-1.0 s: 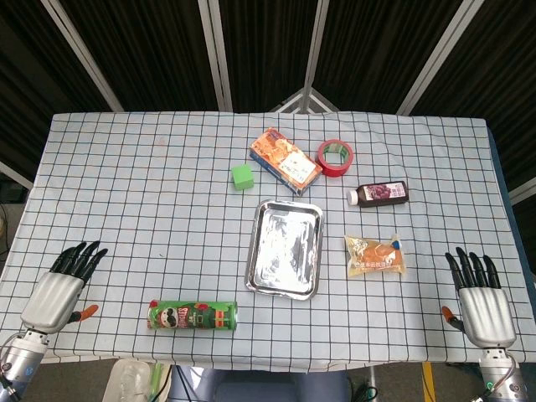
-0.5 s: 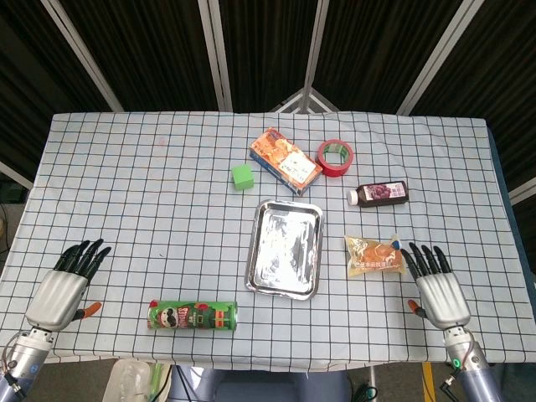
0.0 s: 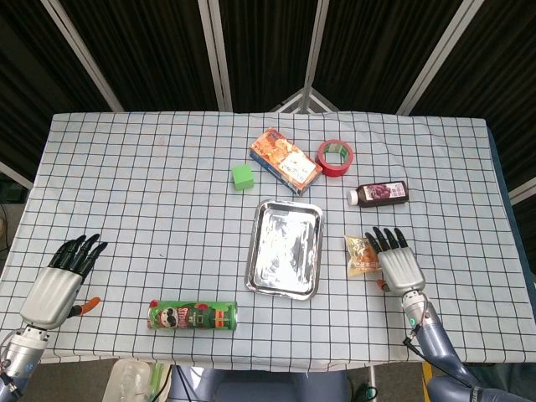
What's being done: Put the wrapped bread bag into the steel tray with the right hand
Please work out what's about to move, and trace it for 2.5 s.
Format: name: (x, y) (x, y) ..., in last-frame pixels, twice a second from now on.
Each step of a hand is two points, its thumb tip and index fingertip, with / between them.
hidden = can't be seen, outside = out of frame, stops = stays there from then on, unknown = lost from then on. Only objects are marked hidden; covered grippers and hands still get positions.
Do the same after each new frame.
wrapped bread bag: (375, 255) (378, 256) (355, 255) (297, 249) (290, 248) (290, 248)
right robot hand: (379, 281)/(366, 233) (373, 267)/(368, 242) (352, 265)/(344, 240) (294, 256)/(282, 231) (289, 255)/(271, 211) (345, 271)/(330, 219)

